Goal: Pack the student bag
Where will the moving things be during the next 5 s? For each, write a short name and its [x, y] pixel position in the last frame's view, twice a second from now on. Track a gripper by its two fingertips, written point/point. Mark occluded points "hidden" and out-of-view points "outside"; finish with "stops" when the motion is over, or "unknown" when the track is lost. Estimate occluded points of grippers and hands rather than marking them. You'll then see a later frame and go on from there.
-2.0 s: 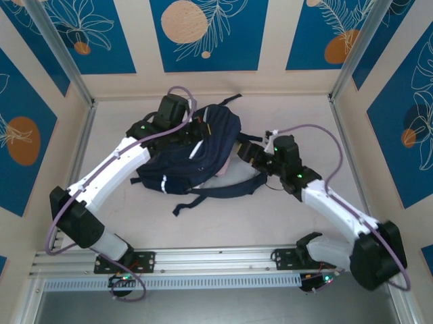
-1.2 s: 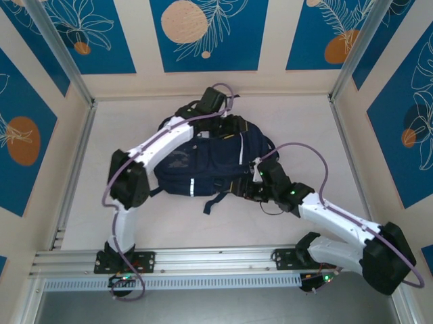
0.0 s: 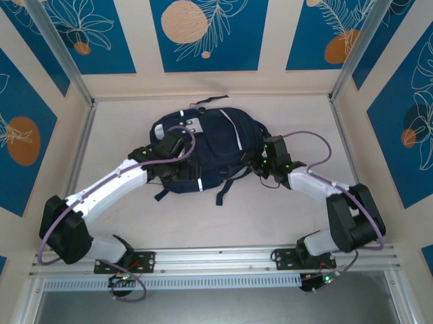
navy blue backpack: [208, 150] [208, 150] [208, 150] [210, 148] [211, 146] [211, 145] [212, 144] [212, 144] [213, 144] stops
robot's left gripper: [177, 174]/[196, 173] [168, 177]/[186, 173] [164, 177]/[181, 172] [157, 182]/[172, 174] [154, 177]/[171, 169] [150, 175]/[167, 166] [151, 175]/[167, 166] [151, 174]/[167, 166] [149, 175]/[166, 166] [148, 173]/[165, 163] [152, 151]/[170, 140]
robot's right gripper: [244, 159]/[248, 163] [225, 181]/[230, 185] [221, 179]/[225, 183] [223, 179]/[224, 180] [239, 174]/[239, 174] [227, 178]/[233, 180] [218, 189]/[225, 186] [219, 182]/[223, 181] [226, 181]/[227, 181] [238, 179]/[238, 179] [213, 192]/[214, 192]

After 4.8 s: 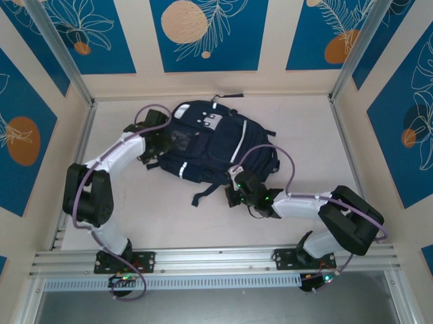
navy blue backpack: [216, 143] [214, 144] [213, 146] [212, 147] [211, 147] [211, 147] [210, 147] [209, 149] [207, 153] stops
robot's left gripper: [150, 157]/[168, 148] [159, 178]/[173, 163] [187, 190]/[198, 176] [193, 185]/[199, 178] [189, 185]/[196, 178] [185, 184]/[192, 176] [177, 180]/[184, 172] [169, 173]/[181, 164] [166, 188]/[177, 173] [184, 196]/[191, 186] [189, 189]/[189, 189]
robot's right gripper: [227, 189]/[228, 189] [210, 193]/[210, 192] [208, 192]/[208, 192] [208, 193]/[209, 192] [217, 197]/[217, 197] [229, 195]/[229, 195] [238, 194]/[238, 194] [227, 197]/[227, 197] [200, 203]/[201, 203] [200, 203]/[200, 203] [205, 199]/[205, 199]

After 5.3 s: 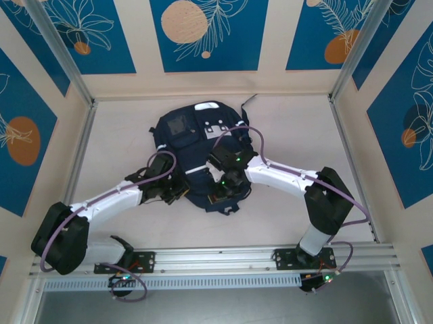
robot's left gripper: [186, 190]/[186, 189] [170, 185]/[170, 185] [151, 181]/[161, 170] [170, 194]/[183, 180] [177, 192]/[180, 188] [176, 188]/[176, 188] [174, 184]/[174, 184] [172, 184]/[172, 184] [166, 186]/[166, 186] [164, 187]/[164, 187] [196, 195]/[213, 192]
robot's right gripper: [214, 201]/[214, 201] [228, 195]/[228, 195] [219, 195]/[220, 195] [196, 198]/[196, 198] [195, 198]/[195, 198] [197, 199]/[198, 199] [200, 192]/[201, 191] [202, 191]/[202, 191] [217, 190]/[218, 190] [236, 176]/[236, 176] [246, 156]/[268, 156]

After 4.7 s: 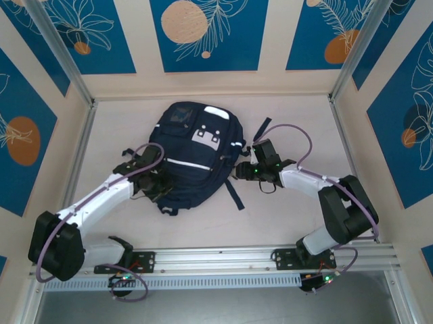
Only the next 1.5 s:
robot's left gripper: [170, 189]/[170, 189] [186, 180]/[208, 182] [128, 163]/[153, 164] [127, 158]/[150, 159]
robot's right gripper: [238, 171]/[246, 171] [256, 150]/[279, 149] [275, 159]/[298, 157] [271, 146]/[292, 144]

